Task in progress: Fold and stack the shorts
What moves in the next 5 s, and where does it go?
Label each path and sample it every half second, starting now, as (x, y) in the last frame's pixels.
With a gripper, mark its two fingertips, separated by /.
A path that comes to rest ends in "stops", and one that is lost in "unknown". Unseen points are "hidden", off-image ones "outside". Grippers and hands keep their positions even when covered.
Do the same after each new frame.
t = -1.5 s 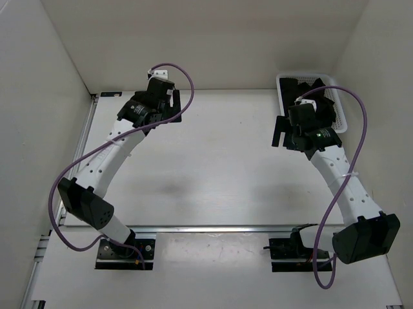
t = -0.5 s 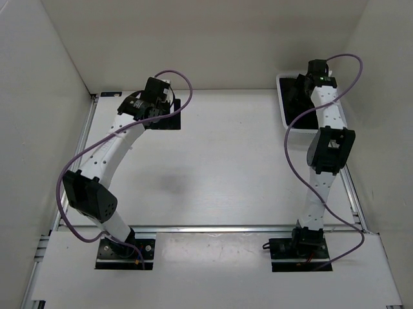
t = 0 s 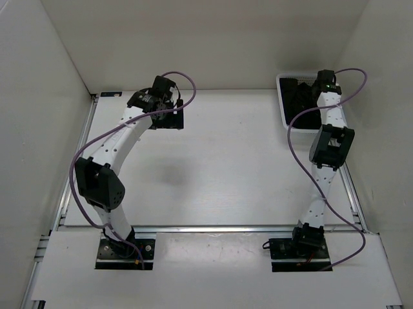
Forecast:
black shorts: (307, 104) (278, 124) (250, 144) (223, 162) (223, 162) (201, 119) (204, 144) (207, 153) (204, 149) (190, 133) (199, 152)
robot's left gripper: (156, 128)/(178, 127) (141, 117)/(161, 111) (130, 118)/(149, 109) (186, 180)/(198, 179) (200, 192)/(201, 192) (174, 112)/(174, 112) (156, 139)/(174, 135) (152, 178)/(171, 170) (166, 165)/(166, 165) (120, 91)/(120, 91) (145, 159)/(145, 159)
robot's right gripper: (306, 112)/(306, 112) (305, 35)/(305, 35) (228, 113)/(246, 112) (251, 151)/(262, 155) (243, 177)/(253, 183) (227, 111)/(227, 111) (247, 146)/(247, 146) (255, 167)/(255, 167) (257, 164)/(257, 164) (243, 98)/(243, 98) (253, 174)/(253, 174)

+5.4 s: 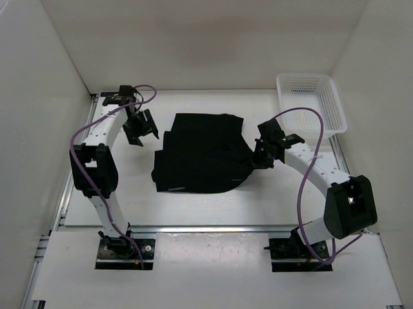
black shorts: (203, 155) (203, 155) (203, 155) (204, 155) (204, 154) (201, 141) (194, 113) (199, 138) (205, 159) stops
robot's left gripper: (143, 145)/(158, 137) (151, 187)/(166, 179) (156, 184)/(167, 178) (164, 177)/(164, 177) (166, 175)/(166, 175) (147, 118)/(147, 118) (126, 85)/(126, 85) (87, 91)/(87, 91) (128, 82)/(128, 82) (134, 121)/(150, 111) (160, 157)/(161, 157)
robot's right gripper: (252, 167)/(252, 167) (252, 167)/(252, 167) (252, 167)/(252, 167) (253, 167)/(253, 167) (254, 167)/(254, 167) (250, 134)/(250, 134) (257, 104)/(257, 104) (284, 103)/(284, 103) (262, 108)/(262, 108) (241, 114)/(260, 115) (260, 149)/(265, 150)

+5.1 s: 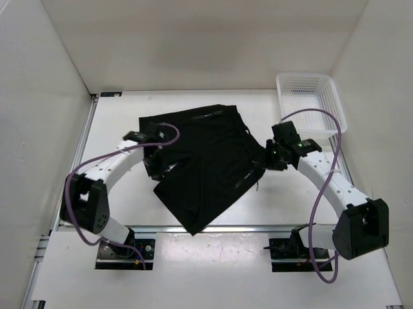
black shorts: (205, 159) (205, 159) (203, 158) (201, 158) (199, 159) (197, 159) (196, 158) (196, 158) (196, 158) (195, 151) (195, 150)
robot's left gripper: (166, 181)/(168, 180) (164, 192)/(176, 189) (164, 185)/(164, 185) (163, 182)/(163, 182) (149, 188)/(159, 186) (153, 184)/(153, 184) (143, 175)/(143, 175) (137, 155)/(150, 149) (147, 143)/(151, 141) (149, 130)/(158, 125) (125, 119)/(142, 108)
robot's right gripper: (263, 166)/(268, 167) (263, 164)/(272, 166) (264, 166)/(274, 167) (255, 169)/(273, 175) (251, 164)/(260, 169) (255, 165)/(256, 166) (255, 165)/(255, 165) (256, 167)/(256, 167) (256, 167)/(256, 167) (247, 159)/(252, 162) (247, 154)/(260, 162)

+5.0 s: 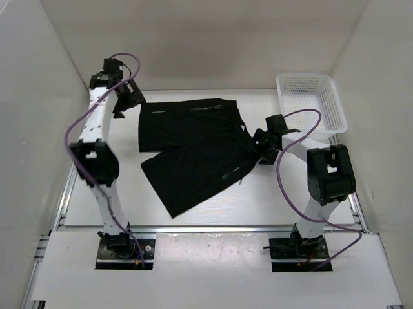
black shorts: (195, 150) (196, 151) (196, 151) (196, 151) (196, 152) (197, 152) (197, 149) (196, 141) (196, 132) (194, 130) (194, 129)
robot's left gripper: (126, 117)/(143, 107) (161, 207)/(179, 199) (170, 222)/(187, 216) (177, 219)/(190, 208) (171, 225)/(181, 214) (171, 221)/(178, 211) (173, 203)/(173, 203) (162, 168)/(162, 168) (147, 119)/(147, 119) (148, 109)/(148, 109) (137, 107)/(151, 94)
robot's right gripper: (246, 153)/(260, 162) (254, 160)/(255, 161) (253, 161)/(254, 161) (253, 162)/(253, 162) (253, 164)/(253, 164) (253, 165)/(253, 165) (254, 167)/(254, 167) (260, 170)/(260, 170) (253, 131)/(253, 131) (242, 113)/(242, 113) (242, 101)/(258, 110)

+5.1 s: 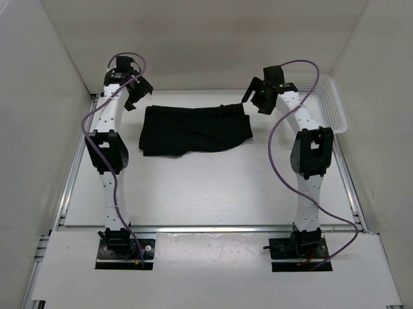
black shorts: (194, 129) (194, 129) (193, 129) (197, 143) (200, 161) (201, 165) (201, 165) (201, 165) (201, 164) (203, 161) (206, 159)
robot's left gripper: (136, 107)/(149, 94) (140, 158)/(156, 147) (150, 148)/(150, 148) (146, 154)/(146, 154) (138, 173)/(154, 162) (135, 153)/(150, 143) (136, 153)/(153, 143) (137, 154)/(154, 145) (137, 154)/(154, 145) (132, 162)/(147, 152) (139, 171)/(151, 164)
robot's right gripper: (242, 102)/(258, 111) (239, 134)/(255, 144) (240, 133)/(243, 135) (246, 142)/(246, 142) (256, 169)/(276, 177) (247, 151)/(247, 151) (248, 142)/(255, 143) (261, 171)/(278, 183) (254, 167)/(264, 183) (261, 167)/(261, 167) (262, 141)/(262, 141)

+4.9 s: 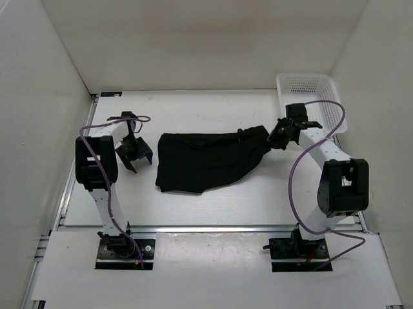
black shorts: (207, 159) (202, 160) (192, 162) (186, 162) (185, 163) (185, 164) (185, 164) (184, 164) (181, 162) (166, 153) (166, 153)
robot's left gripper: (137, 172)/(151, 163) (158, 167)/(158, 167) (159, 167)/(159, 167) (159, 167)/(159, 167) (149, 167)/(157, 162) (156, 142)/(175, 137) (162, 157)/(179, 154) (169, 160)/(175, 159) (165, 150)/(165, 150) (138, 161)/(156, 153) (122, 156)/(139, 146)
robot's right gripper: (264, 145)/(264, 145) (248, 136)/(248, 136) (210, 136)/(210, 136) (180, 144)/(180, 144) (185, 147)/(204, 139) (211, 160)/(228, 158) (213, 158)/(230, 156) (213, 158)/(231, 156) (214, 158)/(232, 156) (216, 158)/(234, 156) (191, 149)/(209, 147)

